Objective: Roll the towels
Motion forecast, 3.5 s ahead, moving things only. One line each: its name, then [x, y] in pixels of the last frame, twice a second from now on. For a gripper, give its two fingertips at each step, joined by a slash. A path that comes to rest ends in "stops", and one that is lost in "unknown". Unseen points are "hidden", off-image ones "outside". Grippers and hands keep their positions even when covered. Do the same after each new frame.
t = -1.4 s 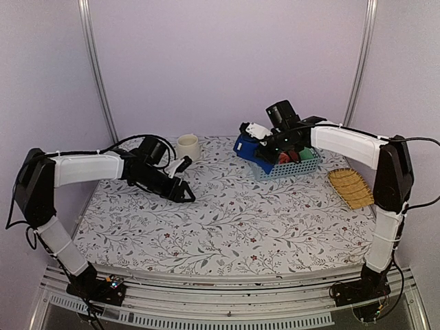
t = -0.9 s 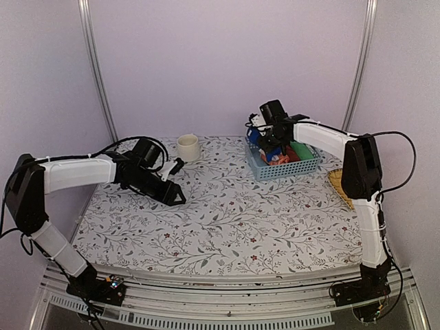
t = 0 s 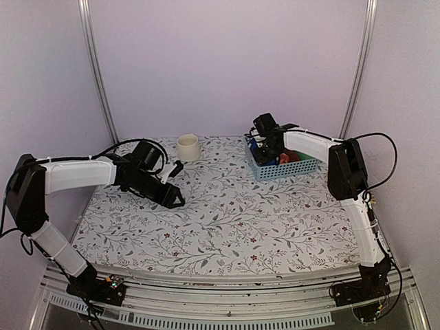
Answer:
robot's left gripper: [173, 200]/[184, 204] [173, 201]/[184, 206] [174, 203]/[184, 207] [174, 204]/[185, 208] [175, 206]/[185, 209] [175, 206]/[185, 210] [174, 204]/[184, 208] [165, 159]/[178, 164]
robot's right gripper: [261, 158]/[266, 155] [261, 160]/[266, 158] [258, 162]/[269, 160] [259, 158]/[272, 156] [259, 141]/[265, 140] [256, 154]/[263, 153] [257, 145]/[264, 144] [296, 120]/[306, 119]

